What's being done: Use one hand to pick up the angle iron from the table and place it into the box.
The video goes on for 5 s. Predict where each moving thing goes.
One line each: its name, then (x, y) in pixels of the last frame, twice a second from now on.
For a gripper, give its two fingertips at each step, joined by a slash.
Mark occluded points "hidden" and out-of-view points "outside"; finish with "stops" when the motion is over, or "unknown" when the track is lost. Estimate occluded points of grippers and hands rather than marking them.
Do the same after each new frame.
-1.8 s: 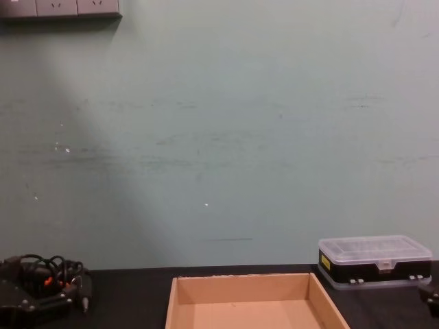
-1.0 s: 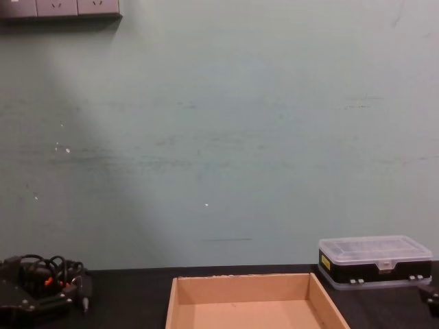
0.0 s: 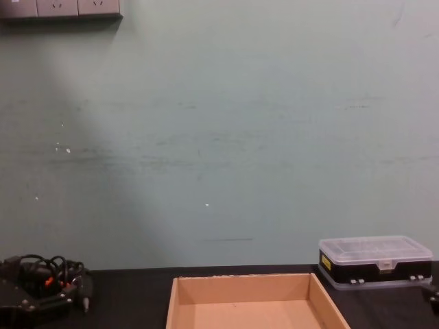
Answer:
right gripper: (425, 293)/(438, 276) outside outside outside outside outside outside outside outside outside (418, 327)/(424, 317)

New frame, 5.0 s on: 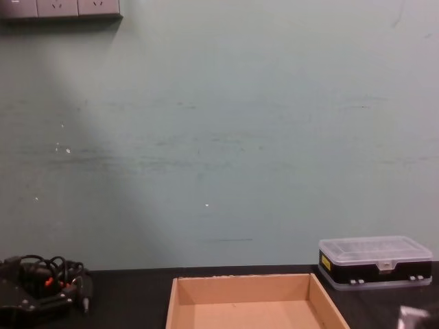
silver slotted angle iron: (414, 328) (334, 265) (267, 267) (267, 287) (272, 307) (274, 314) stops
right gripper: (418, 327)/(424, 317) (342, 250)/(345, 241) (272, 254)/(276, 245) (270, 273)/(274, 267) (266, 284)/(275, 271) (269, 271)/(289, 247) (289, 244)/(321, 215) (306, 271)/(337, 233) (295, 319)/(326, 309) outside outside

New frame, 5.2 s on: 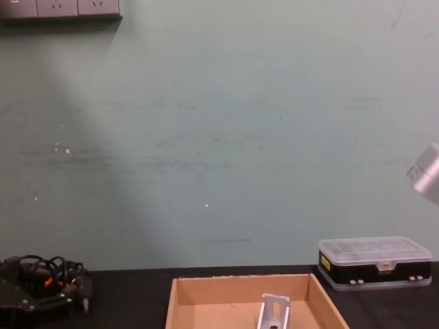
silver slotted angle iron: hidden hidden hidden hidden hidden hidden hidden (325, 288) (316, 310) (294, 326) (288, 328)
right gripper: outside outside outside outside outside outside (321, 300)/(327, 294) (314, 283)/(320, 271) (306, 304)/(312, 293) (298, 318)/(307, 298) (294, 317)/(313, 278)

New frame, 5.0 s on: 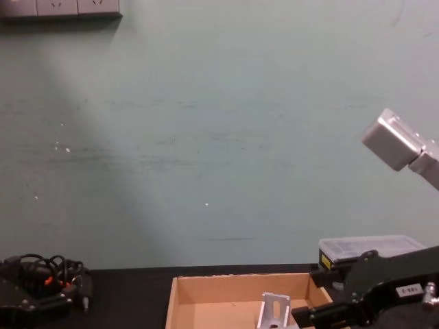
right gripper: (294, 317)/(313, 278) (270, 276)/(297, 236) (227, 307)/(262, 260) (188, 328)/(232, 308) outside outside outside outside outside outside outside

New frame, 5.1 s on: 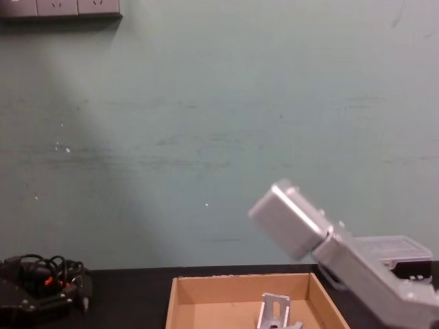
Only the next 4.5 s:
silver slotted angle iron: hidden hidden (225, 299) (223, 302) (212, 313) (203, 321) stops
right gripper: outside (180, 315)/(199, 306) (200, 293)/(222, 273) (202, 296)/(225, 274) (198, 303)/(229, 275) (209, 300)/(246, 270) (276, 260)/(319, 236) (337, 231)/(384, 212) (371, 242)/(421, 226) (376, 243)/(427, 227)

